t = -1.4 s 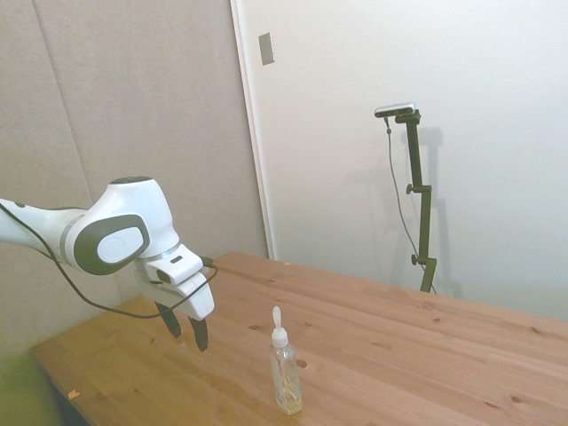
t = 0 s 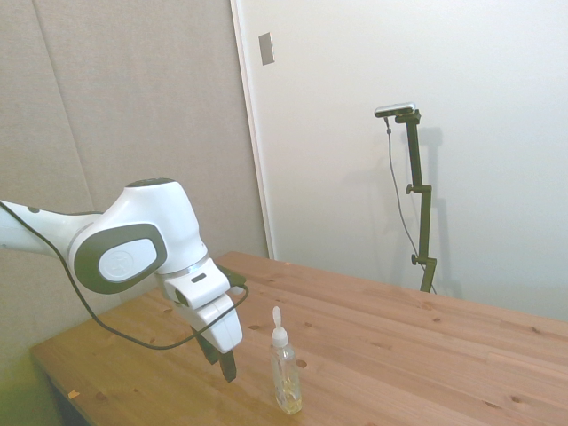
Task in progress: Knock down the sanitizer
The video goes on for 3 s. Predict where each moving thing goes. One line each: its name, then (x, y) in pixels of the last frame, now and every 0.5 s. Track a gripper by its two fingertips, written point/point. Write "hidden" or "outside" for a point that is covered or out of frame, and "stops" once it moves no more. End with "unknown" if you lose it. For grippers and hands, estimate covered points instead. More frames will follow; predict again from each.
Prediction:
clear sanitizer pump bottle: (285, 369) (285, 369) (285, 369) (290, 368) (323, 370) (335, 370) (335, 370)
gripper: (229, 374)/(211, 355) (249, 372)/(239, 361) (253, 368)/(252, 366) (274, 364)/(274, 364) (305, 365)/(305, 365) (309, 365)/(309, 365) (273, 362)/(273, 362)

